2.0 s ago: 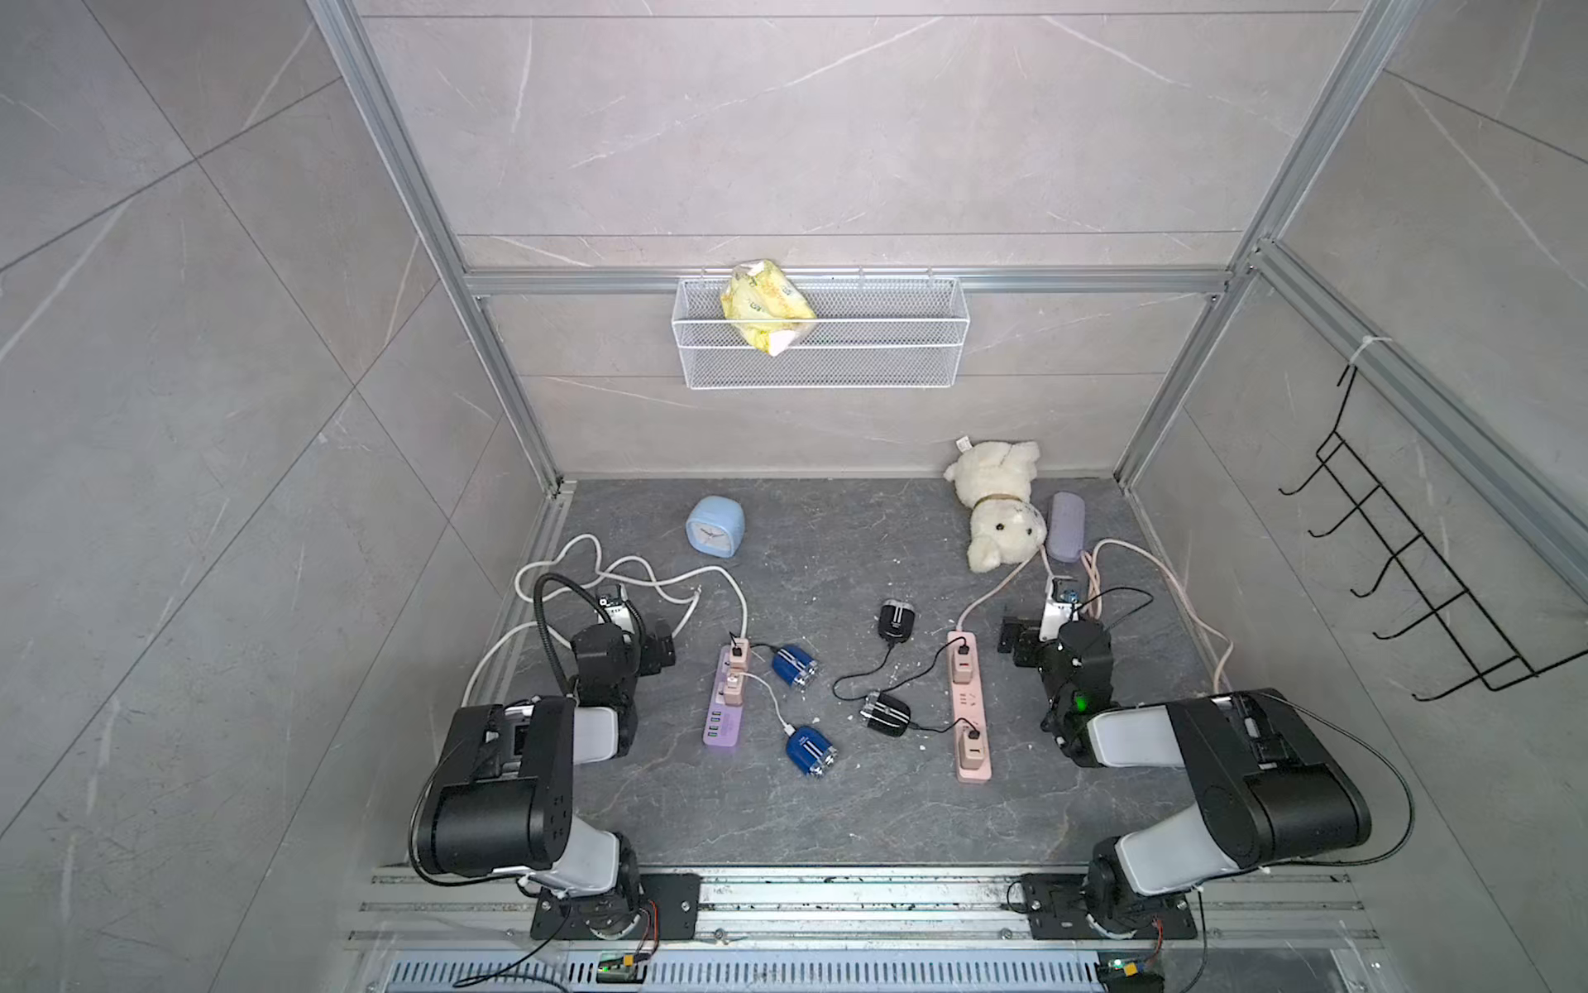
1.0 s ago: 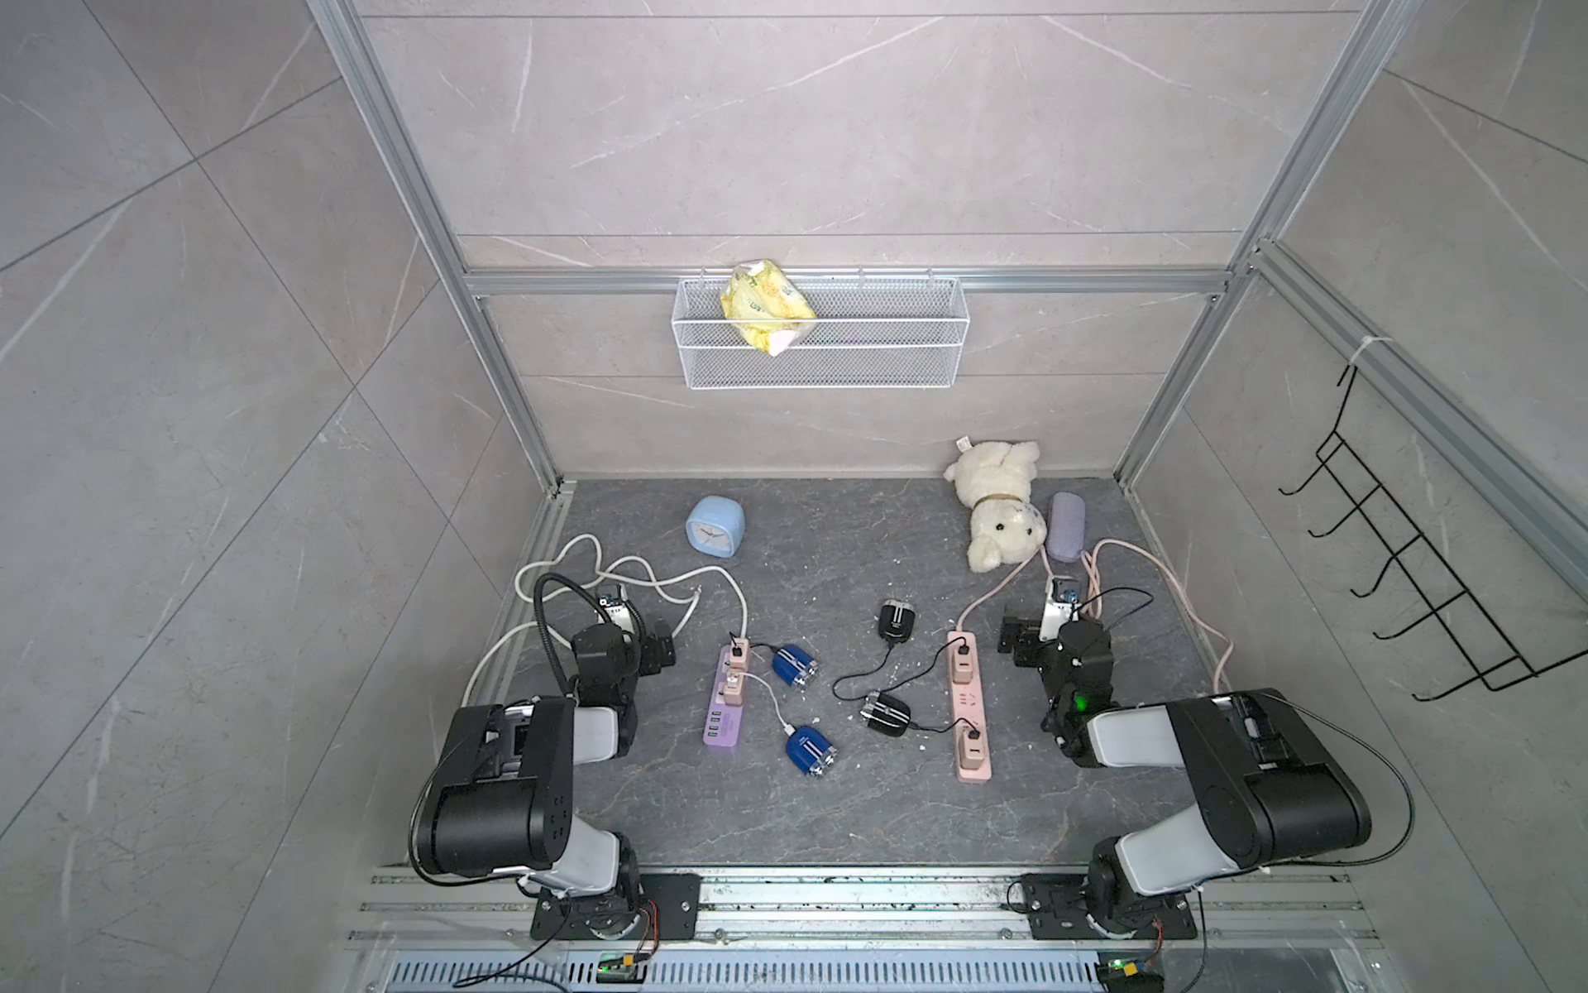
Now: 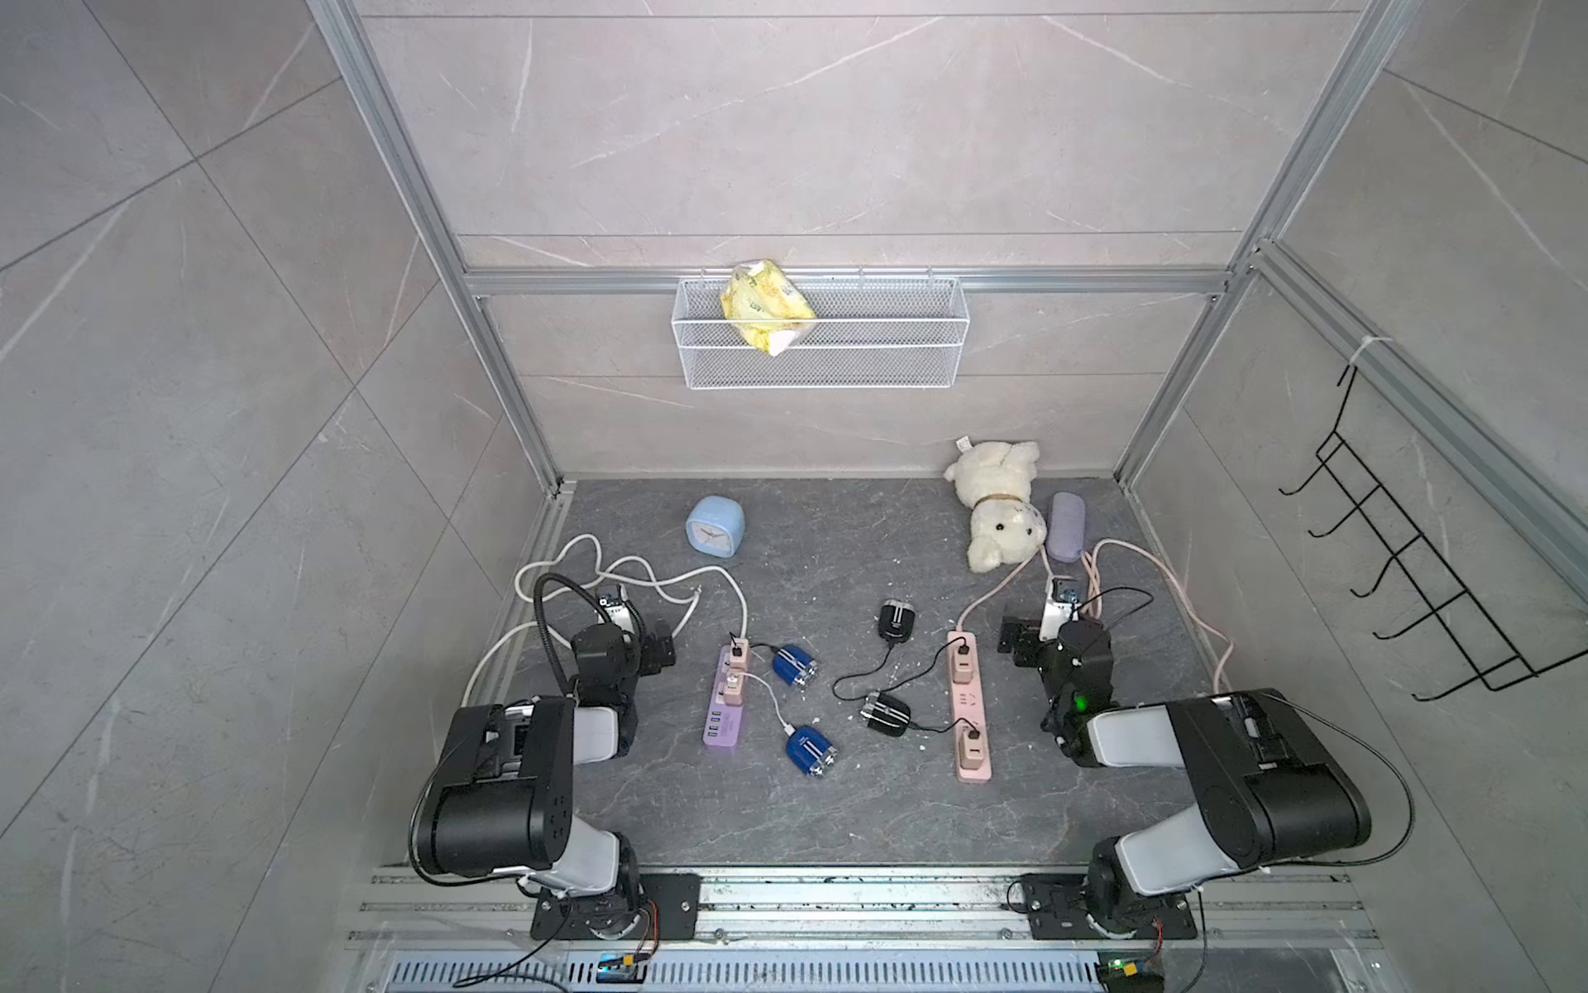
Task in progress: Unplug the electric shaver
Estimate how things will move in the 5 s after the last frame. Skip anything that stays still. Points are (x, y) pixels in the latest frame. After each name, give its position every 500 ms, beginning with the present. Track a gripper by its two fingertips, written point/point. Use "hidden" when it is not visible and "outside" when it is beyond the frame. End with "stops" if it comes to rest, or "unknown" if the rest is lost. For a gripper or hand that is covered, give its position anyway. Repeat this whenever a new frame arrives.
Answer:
robot's left gripper: (602, 630)/(661, 621) (607, 581)/(667, 568) (719, 586)/(778, 582) (709, 635)/(768, 624) (709, 667)/(767, 653) (705, 671)/(762, 657) (707, 674)/(764, 660) (709, 674)/(765, 661) (721, 692)/(772, 678) (744, 704)/(787, 691) (766, 697)/(799, 687)
robot's right gripper: (1007, 607)/(1068, 611) (1008, 551)/(1073, 553) (843, 635)/(895, 596) (794, 759)/(839, 703) (793, 785)/(839, 734) (787, 785)/(832, 736) (793, 782)/(832, 739) (799, 774)/(824, 746) (798, 761)/(823, 730) stops

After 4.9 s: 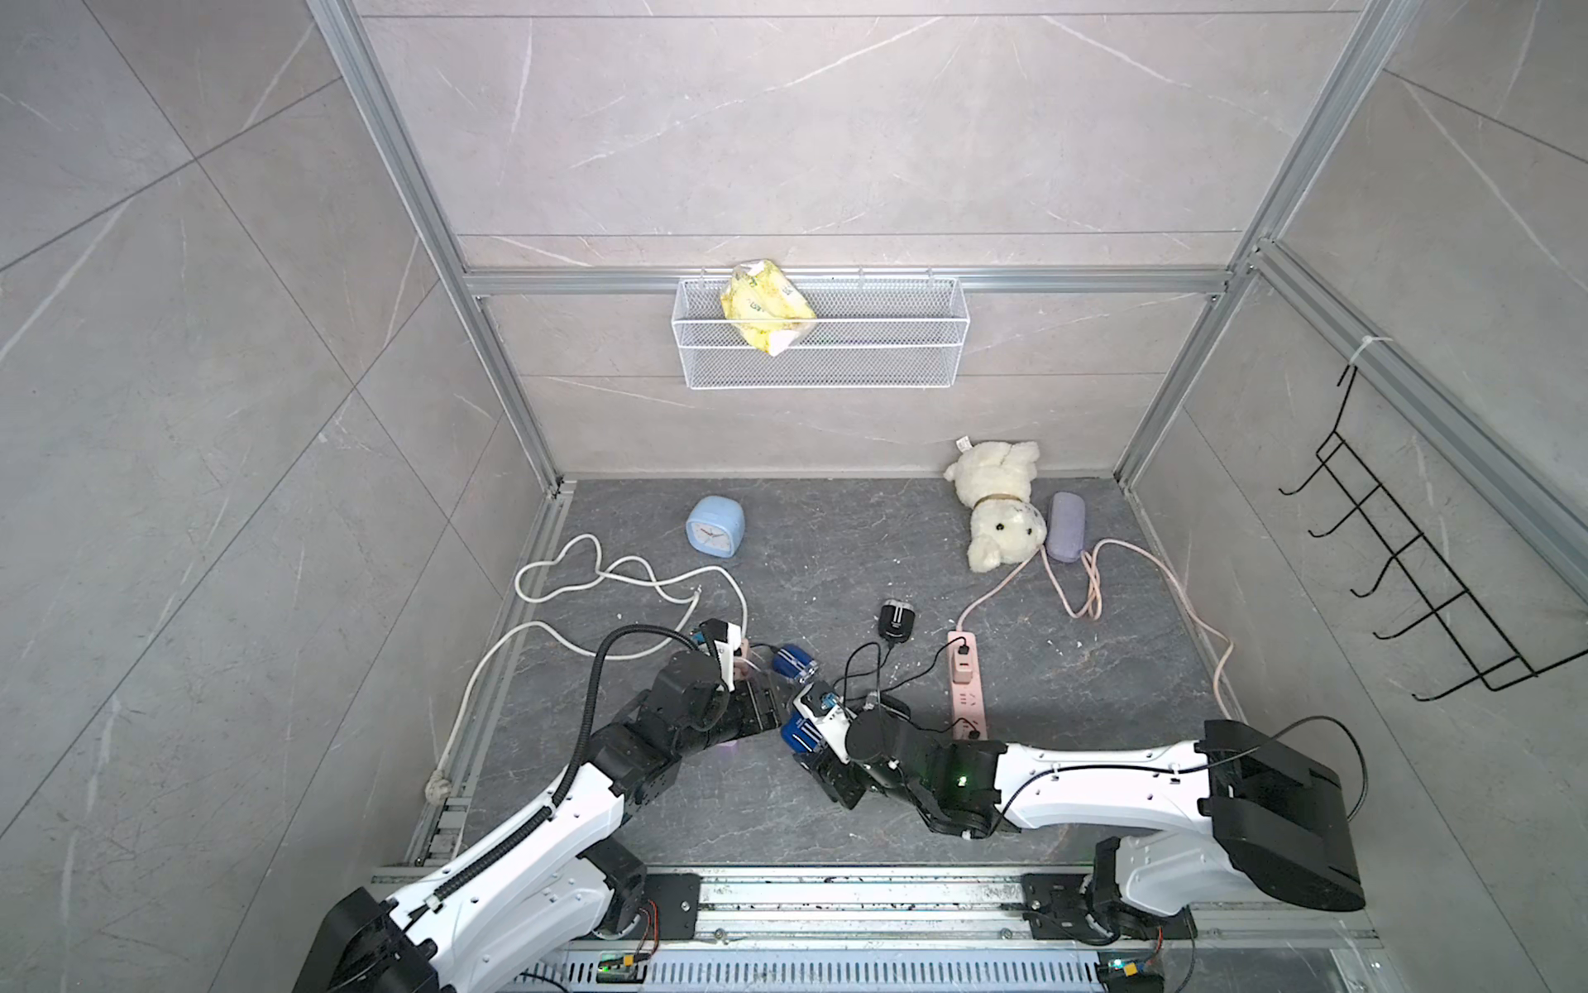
blue electric shaver: (804, 737) (809, 736) (810, 736) (807, 739) (806, 740) (804, 742) (808, 754) (821, 765) (799, 661) (813, 607) hidden
robot's right gripper: (798, 755)/(823, 724) (807, 759)/(832, 727) (801, 757)/(826, 726) (798, 760)/(823, 728) (797, 760)/(822, 729) (796, 763)/(821, 732) (798, 774)/(822, 742) (818, 800)/(841, 766) (804, 672)/(835, 646) (807, 612)/(838, 595) (811, 620)/(840, 607)

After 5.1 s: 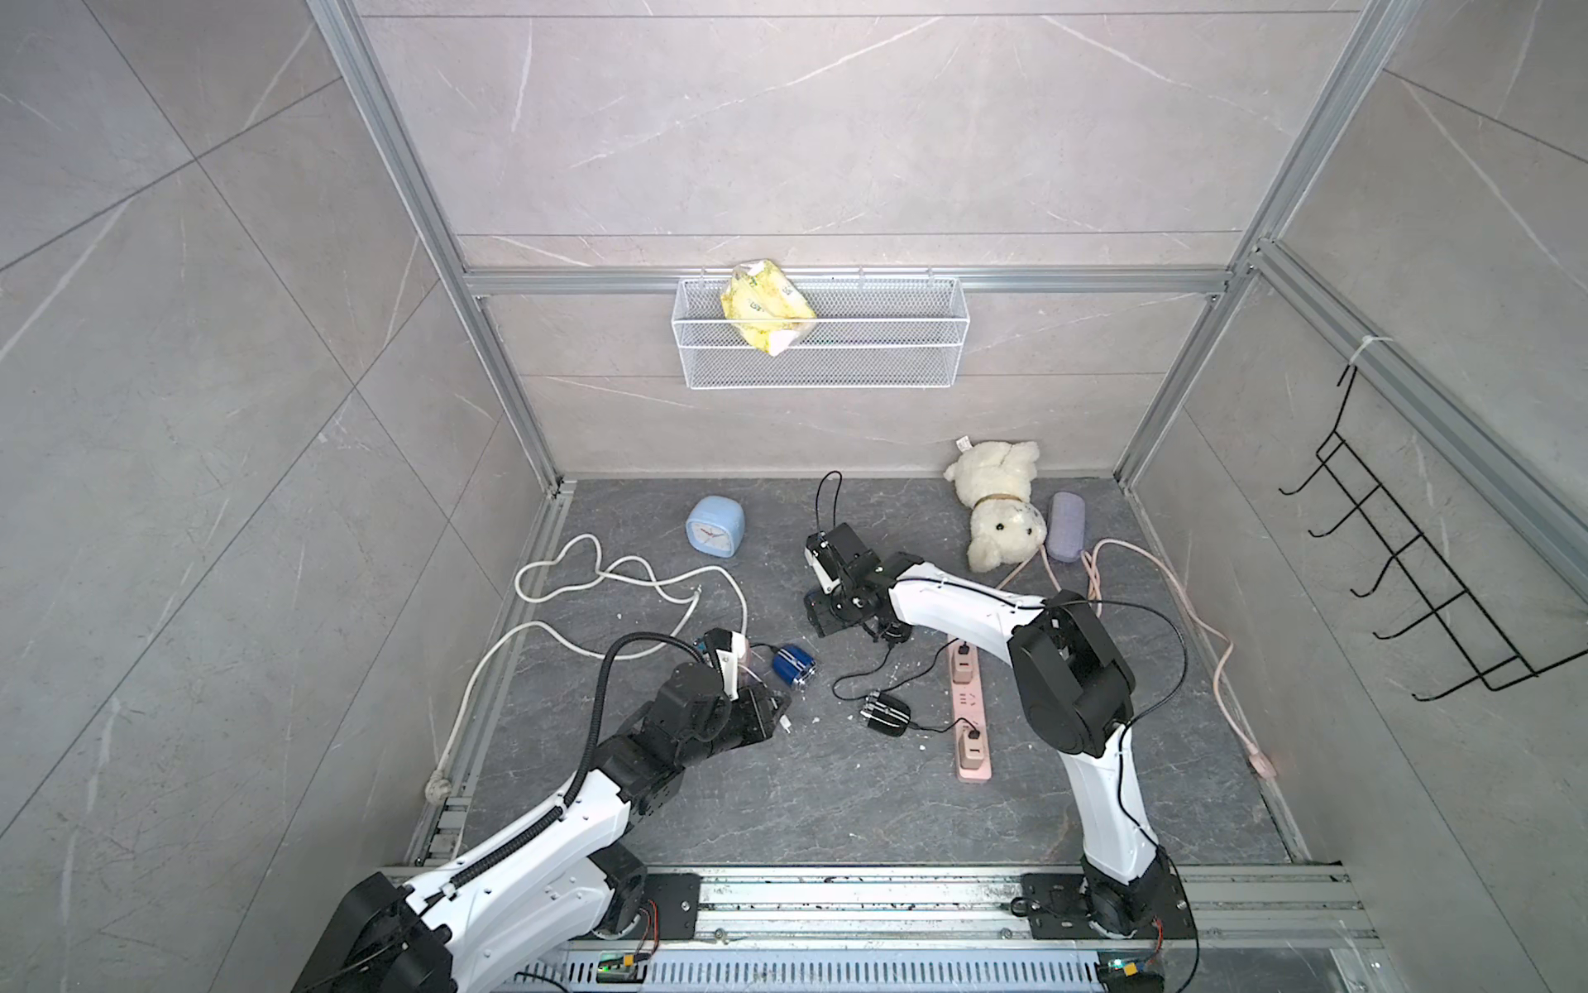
robot's left gripper: (787, 699)/(789, 699) (788, 701)/(790, 700) (789, 705)/(791, 705) (797, 700)/(808, 697) (779, 719)/(830, 712) (740, 704)/(795, 695) (718, 716)/(738, 711) (722, 715)/(724, 715) stops
robot's right gripper: (812, 618)/(841, 605) (814, 612)/(843, 602) (809, 610)/(849, 598) (820, 619)/(864, 606) (825, 652)/(866, 633) (798, 675)/(836, 645) (765, 712)/(797, 670) (720, 680)/(747, 635) (711, 687)/(732, 646) stops

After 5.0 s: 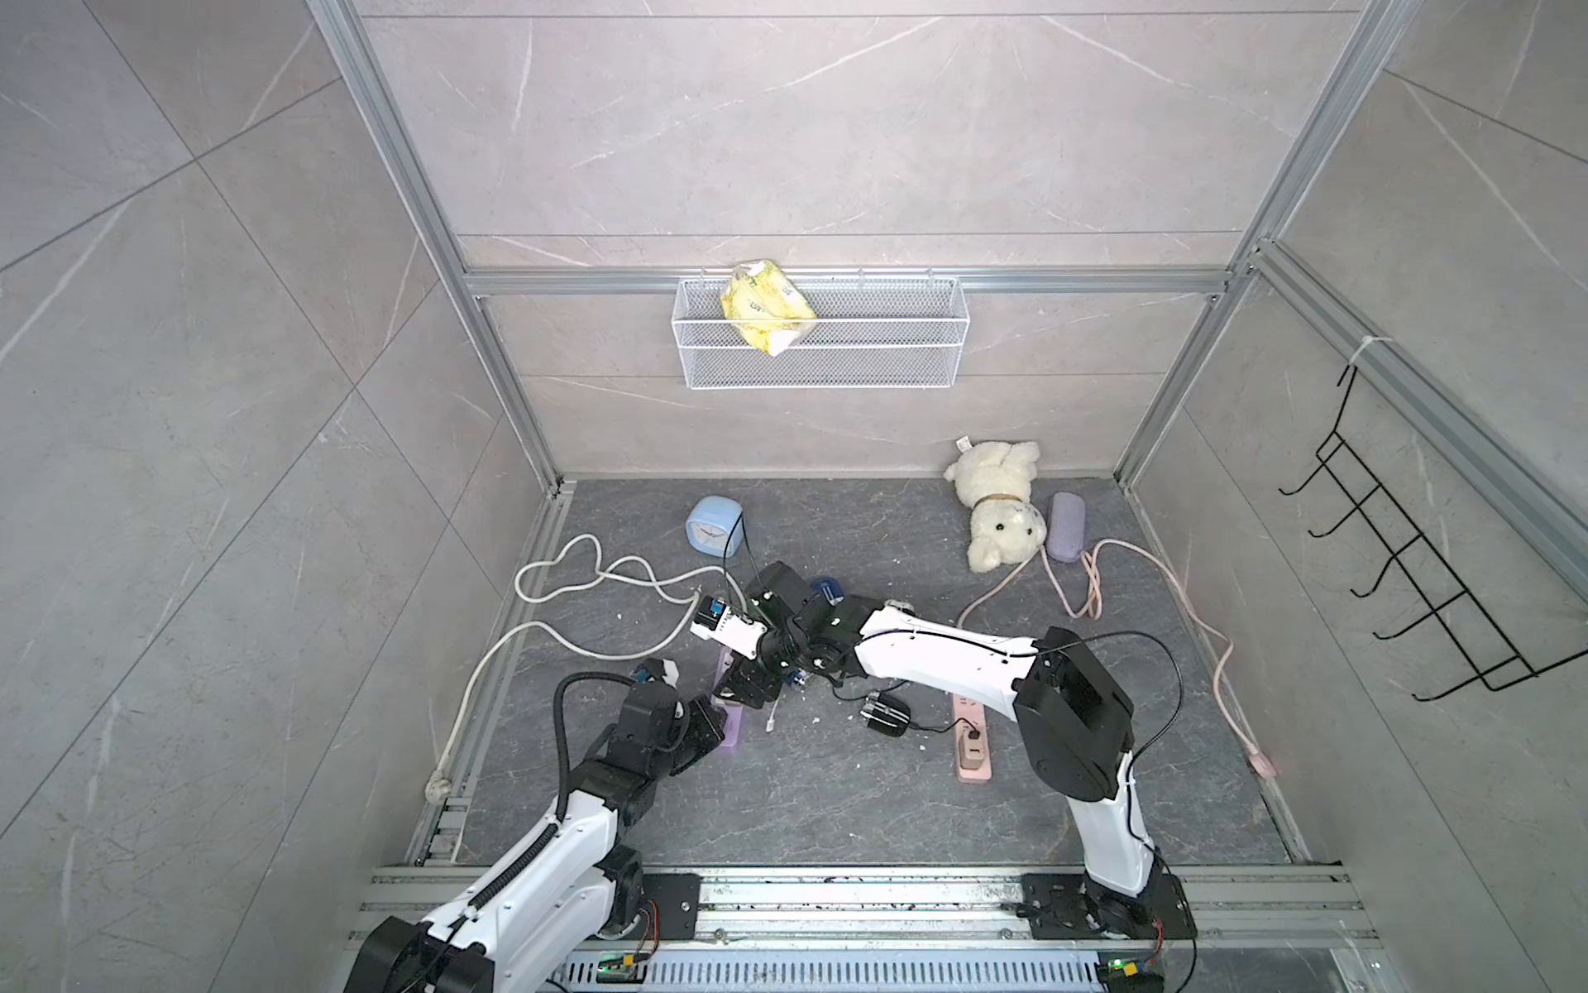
pink charger with white cable: (737, 683) (737, 683) (737, 683) hidden hidden hidden (766, 641) (824, 583) (854, 579) (856, 581) (858, 596)
robot's right gripper: (716, 694)/(732, 658) (717, 699)/(732, 666) (720, 701)/(734, 669) (723, 697)/(733, 673) (726, 698)/(736, 674) (716, 693)/(727, 668) (767, 623)/(784, 603) (820, 573)/(840, 565) (850, 565)/(870, 562) (850, 567)/(869, 566) (850, 583)/(868, 583)

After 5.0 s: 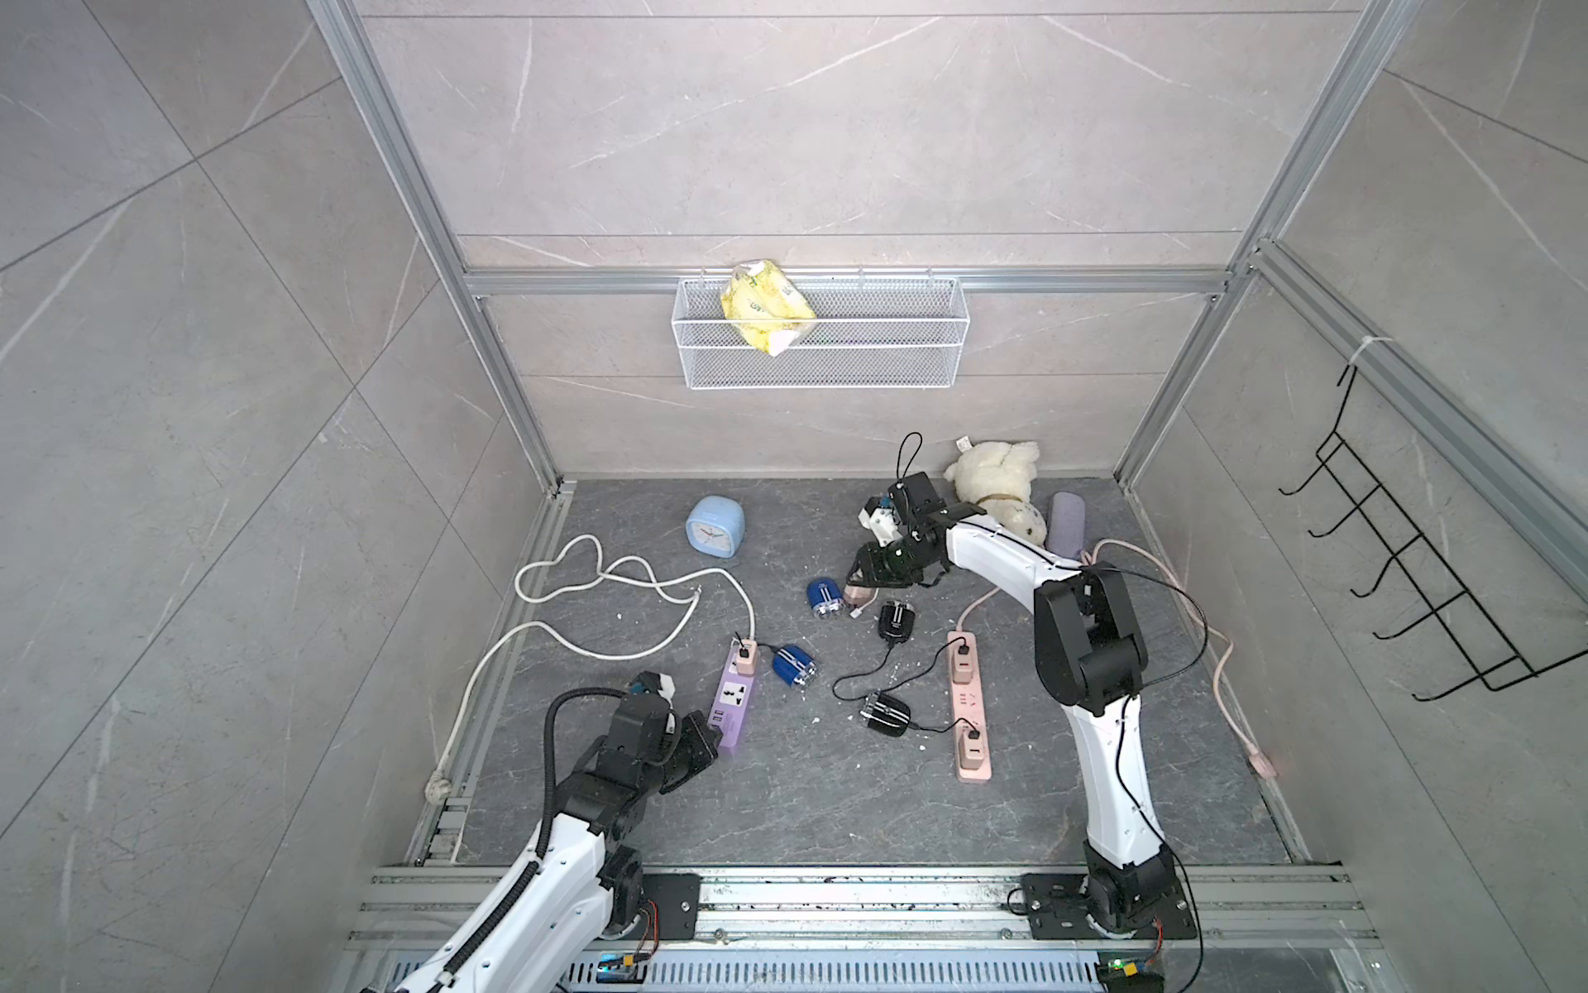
robot's left gripper: (719, 737)/(720, 736) (719, 736)/(720, 735) (720, 736)/(721, 735) (716, 736)/(731, 726) (711, 733)/(743, 712) (709, 732)/(746, 709) (707, 731)/(746, 707) (707, 730)/(747, 705) (707, 727)/(747, 703) (723, 699)/(761, 678) (757, 682)/(796, 665)
robot's right gripper: (850, 583)/(868, 583) (857, 599)/(878, 598) (845, 591)/(880, 590) (837, 581)/(874, 573) (777, 684)/(811, 654) (770, 681)/(805, 646) (774, 680)/(808, 648) (779, 688)/(811, 659) (789, 686)/(813, 664) (791, 665)/(816, 642) (805, 679)/(830, 656)

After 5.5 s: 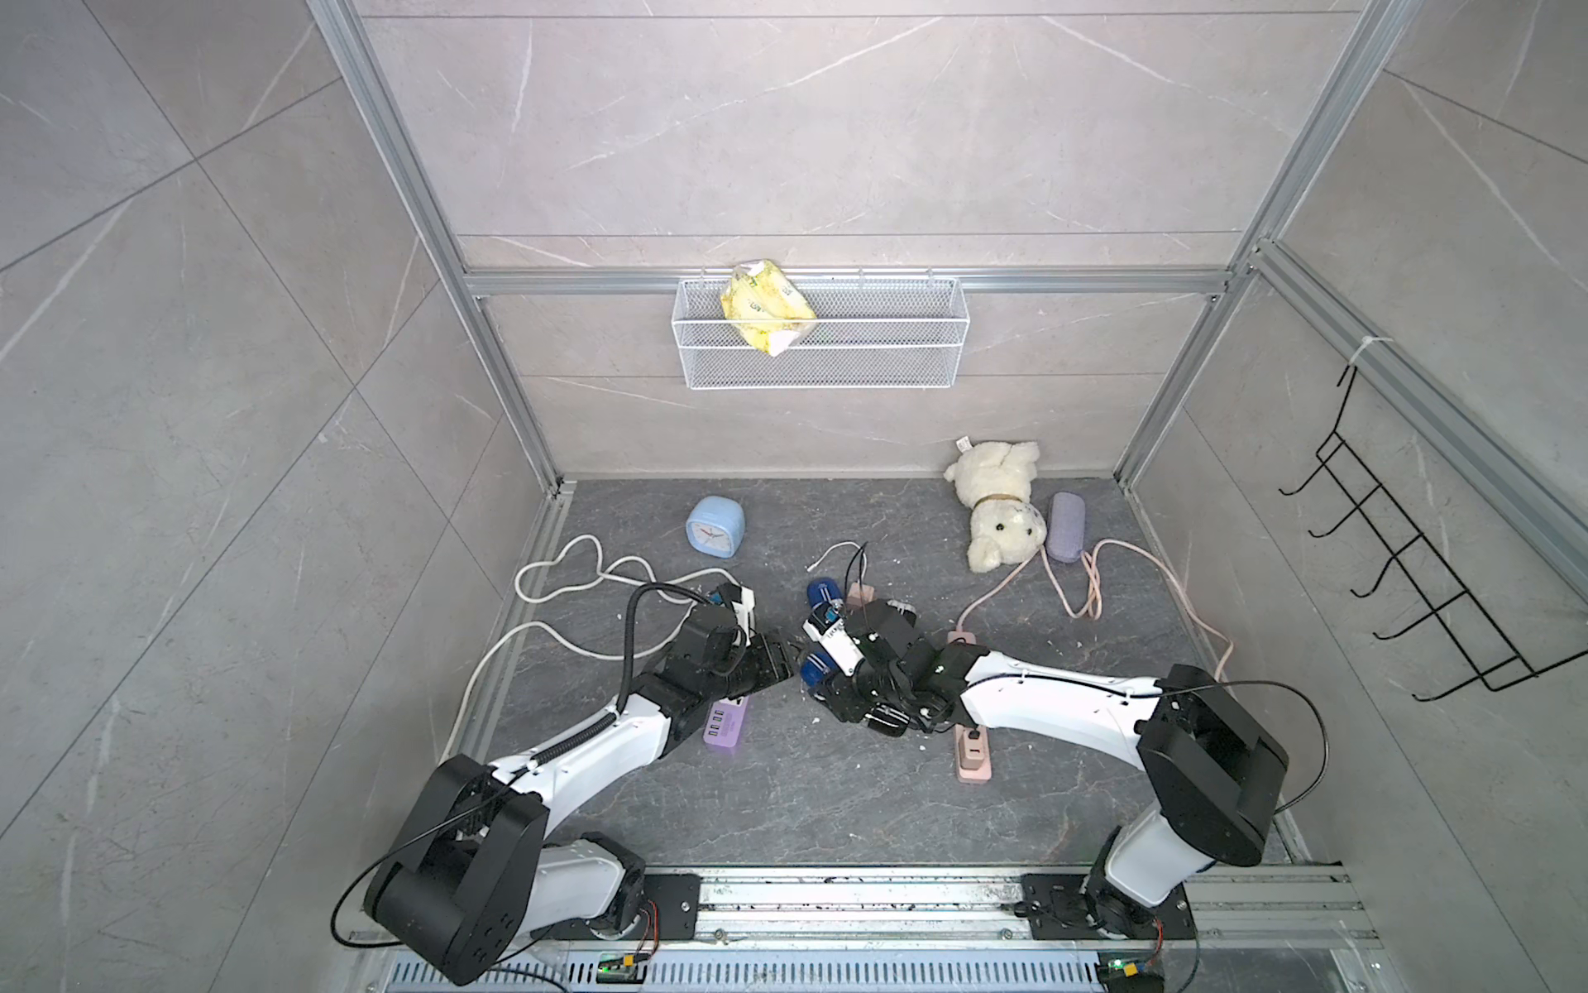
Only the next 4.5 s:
blue electric shaver: (819, 670) (819, 673) (821, 670) (824, 673) (828, 682) (829, 696) (832, 708) (834, 726) (838, 755) (848, 806)
robot's left gripper: (781, 659)/(810, 646) (800, 649)/(816, 642) (810, 645)/(813, 643) (813, 645)/(816, 643) (816, 652)/(819, 651) (816, 663)/(819, 662) (821, 674)/(824, 673) (822, 684)/(825, 684) (824, 696)/(826, 695) (791, 641)/(793, 640)
robot's right gripper: (813, 691)/(837, 668) (811, 694)/(835, 670) (813, 693)/(837, 670) (816, 695)/(841, 672) (821, 706)/(845, 684) (820, 719)/(844, 699) (825, 731)/(848, 714) (825, 745)/(848, 727) (831, 768)/(854, 750) (850, 842)/(871, 816)

